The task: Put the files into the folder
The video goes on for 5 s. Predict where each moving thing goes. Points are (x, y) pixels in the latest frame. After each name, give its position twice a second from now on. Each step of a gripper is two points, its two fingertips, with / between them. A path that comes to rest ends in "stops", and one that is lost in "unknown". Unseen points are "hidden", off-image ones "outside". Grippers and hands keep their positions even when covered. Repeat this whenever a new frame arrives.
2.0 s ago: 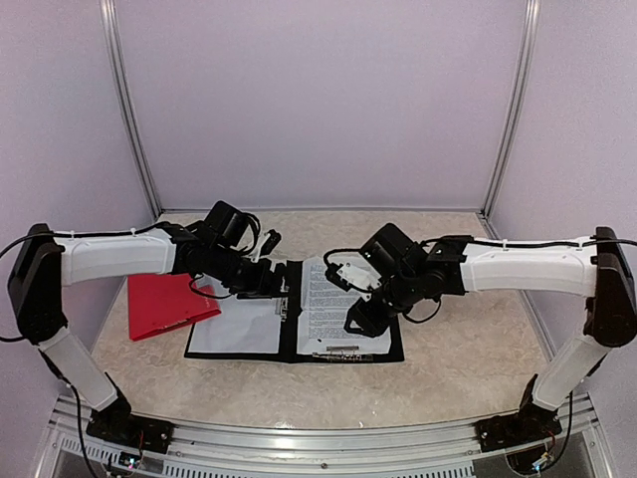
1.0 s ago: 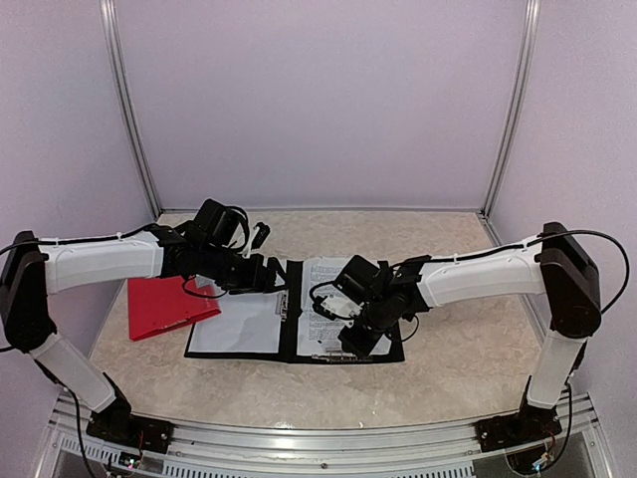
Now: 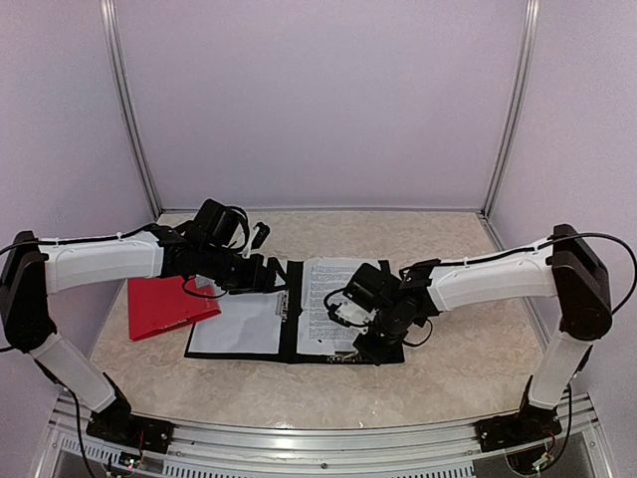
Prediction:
robot's left gripper: (264, 287)/(290, 285) (261, 285)/(289, 283) (267, 293)/(296, 300) (269, 290)/(298, 297) (269, 290)/(298, 297) (270, 291)/(298, 299) (295, 321)/(310, 346) (326, 346)/(326, 376) (340, 342)/(338, 369) (337, 342)/(336, 366) (340, 347)/(338, 363)
robot's right gripper: (363, 355)/(364, 354) (374, 351)/(385, 339) (348, 356)/(364, 347) (350, 352)/(362, 347) (352, 349)/(357, 348) (355, 349)/(355, 349) (355, 350)/(355, 350) (358, 349)/(358, 349) stops

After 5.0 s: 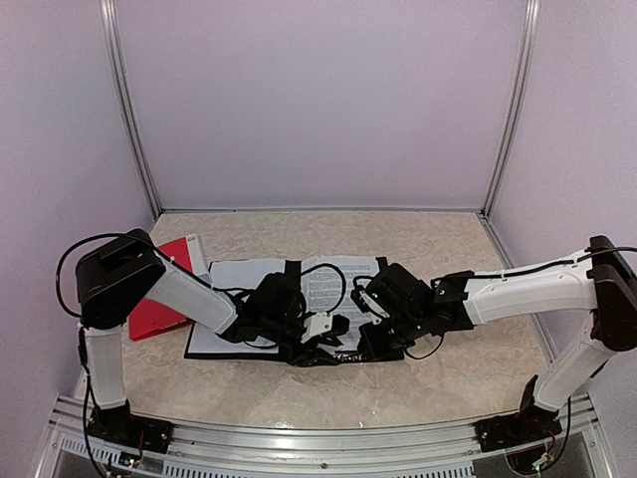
black clip folder: (295, 310) (295, 310) (301, 309) (304, 308) (305, 307) (307, 306) (307, 306) (309, 306) stops
printed paper sheet: (342, 306) (342, 306) (349, 307) (351, 308) (353, 307) (354, 307) (354, 307) (355, 307) stops
robot's left gripper: (340, 346)/(338, 363) (341, 350)/(340, 363) (341, 352)/(340, 362) (341, 352)/(340, 361) (340, 350)/(340, 360) (341, 350)/(340, 359) (341, 350)/(340, 359) (341, 350)/(340, 359) (344, 340)/(342, 372) (335, 299)/(345, 339) (295, 275)/(326, 296)
robot's right gripper: (360, 349)/(360, 349) (360, 349)/(360, 349) (363, 349)/(363, 349) (369, 353)/(369, 353) (369, 355)/(369, 355) (369, 358)/(369, 358) (368, 358)/(368, 358) (368, 357)/(368, 357) (367, 359)/(378, 354) (386, 320)/(415, 315) (413, 279)/(441, 284)

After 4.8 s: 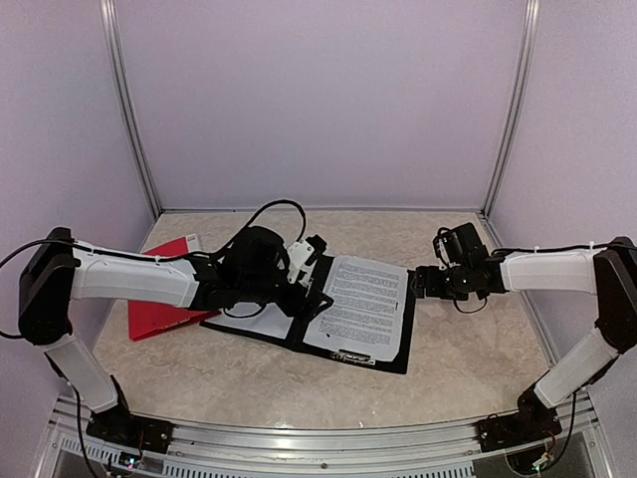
black clip folder: (314, 306) (314, 306) (314, 307) (315, 309) (318, 308) (318, 303) (311, 297) (294, 293) (283, 292) (271, 291) (270, 291)
printed paper sheet: (359, 309) (359, 309) (359, 312) (359, 315) (363, 313) (365, 300) (357, 293) (339, 289) hidden hidden hidden
robot's left gripper: (304, 277)/(331, 302) (271, 295)/(304, 305) (268, 310)/(302, 313) (273, 322)/(307, 325) (280, 320)/(314, 325) (292, 321)/(326, 326) (286, 294)/(321, 298) (249, 271)/(285, 272) (220, 270)/(257, 269) (174, 265)/(213, 256) (182, 269)/(222, 264)
robot's right gripper: (412, 285)/(442, 288) (399, 267)/(422, 273) (395, 263)/(412, 271) (406, 271)/(418, 279) (410, 284)/(416, 292) (404, 253)/(411, 262) (386, 238)/(397, 248) (345, 208)/(361, 220) (295, 212)/(315, 224) (282, 250)/(303, 260) (290, 272)/(315, 273)

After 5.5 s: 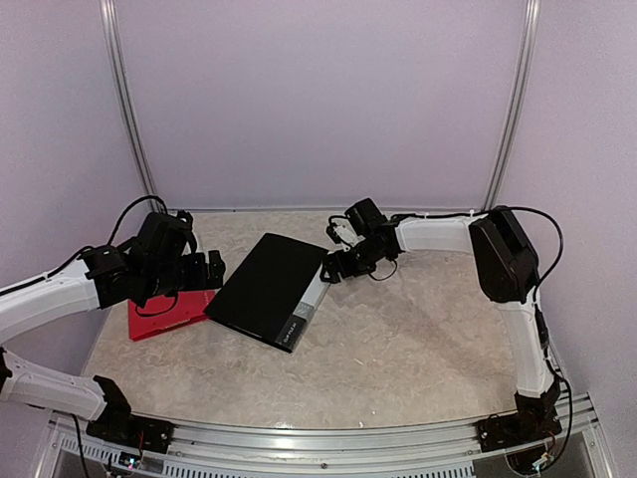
black clip folder: (270, 292) (271, 293) (271, 293) (270, 294) (277, 295) (291, 294) (306, 292) (312, 292) stops
robot's left gripper: (183, 270)/(223, 266) (186, 275)/(225, 271) (225, 271)/(257, 263) (233, 278)/(263, 268) (244, 286)/(275, 276) (253, 293)/(286, 285) (177, 257)/(210, 243) (125, 280)/(151, 259) (125, 287)/(150, 266) (126, 290)/(150, 269) (135, 281)/(161, 270)
robot's right gripper: (323, 278)/(348, 272) (331, 280)/(356, 274) (309, 283)/(335, 284) (304, 286)/(329, 290) (316, 276)/(341, 282) (341, 266)/(367, 271) (332, 252)/(361, 251) (318, 273)/(345, 270) (311, 280)/(335, 276) stops

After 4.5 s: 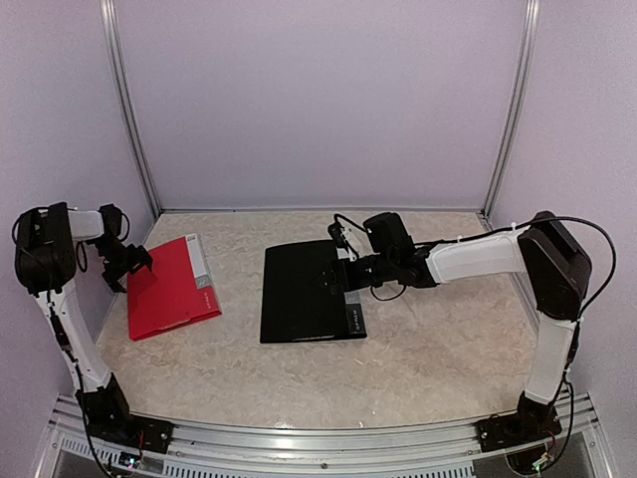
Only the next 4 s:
red folder: (169, 288) (178, 286) (182, 286) (192, 286) (216, 289) (223, 292) stops
robot's left gripper: (125, 291)/(149, 270) (133, 281)/(160, 270) (144, 272)/(171, 268) (169, 274)/(196, 273) (208, 277)/(236, 281) (201, 276)/(236, 281) (186, 234)/(223, 234) (169, 217)/(206, 213) (162, 203)/(203, 204)
robot's right gripper: (309, 282)/(333, 278) (308, 282)/(332, 278) (309, 283)/(334, 280) (310, 282)/(335, 279) (312, 282)/(338, 278) (326, 274)/(357, 269) (377, 224)/(412, 220) (409, 212)/(446, 205) (430, 208)/(469, 199)

